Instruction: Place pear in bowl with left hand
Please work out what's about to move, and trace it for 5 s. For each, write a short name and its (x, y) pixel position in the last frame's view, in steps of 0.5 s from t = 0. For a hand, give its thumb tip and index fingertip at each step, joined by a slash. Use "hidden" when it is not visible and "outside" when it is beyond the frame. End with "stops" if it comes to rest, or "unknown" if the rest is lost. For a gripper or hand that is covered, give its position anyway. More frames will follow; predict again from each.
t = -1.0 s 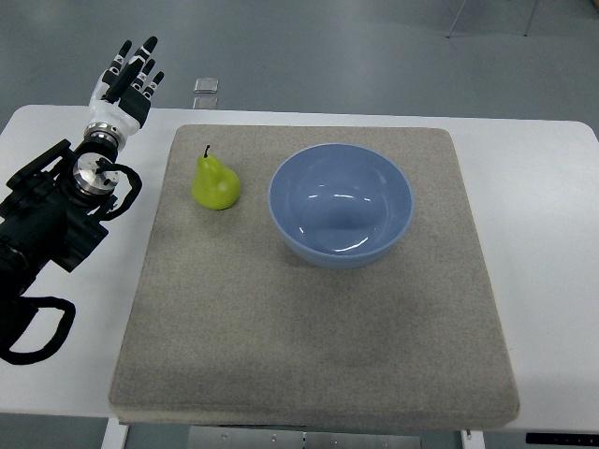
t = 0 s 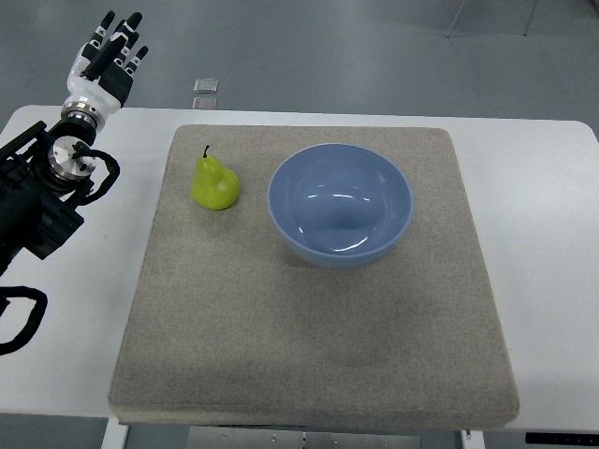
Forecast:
green pear: (215, 183) (215, 183) (215, 183) (215, 183) (215, 183) (215, 183) (215, 183) (215, 184) (214, 184) (214, 187) (227, 164)
black and white robot hand: (139, 15)/(111, 13) (194, 39)/(170, 2) (213, 112)/(224, 44) (198, 163)/(239, 104) (198, 180)/(250, 129) (205, 196)/(258, 148) (205, 206)/(257, 158) (203, 210)/(250, 166) (206, 211)/(243, 180) (208, 214)/(241, 185) (221, 193)/(255, 162)

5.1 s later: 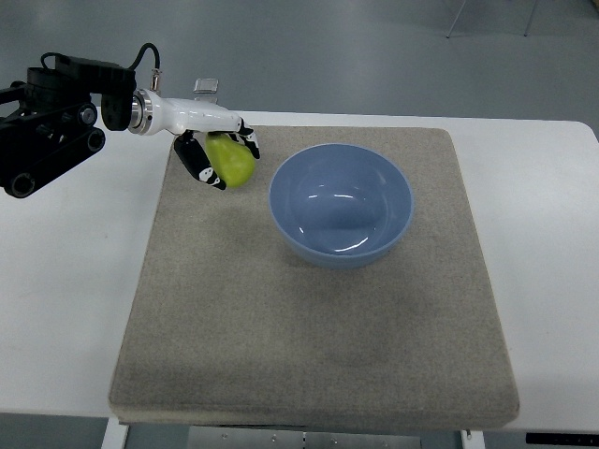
green pear: (229, 159) (266, 109) (328, 153) (324, 196) (327, 205) (328, 211) stops
black and white robot hand: (224, 188)/(258, 157) (260, 144)/(299, 108) (316, 186)/(362, 155) (311, 225)/(355, 200) (312, 233)/(357, 210) (312, 233)/(366, 205) (298, 192)/(349, 154) (266, 115)/(303, 60) (224, 72)/(225, 16) (199, 52)/(177, 5) (187, 44)/(160, 6)

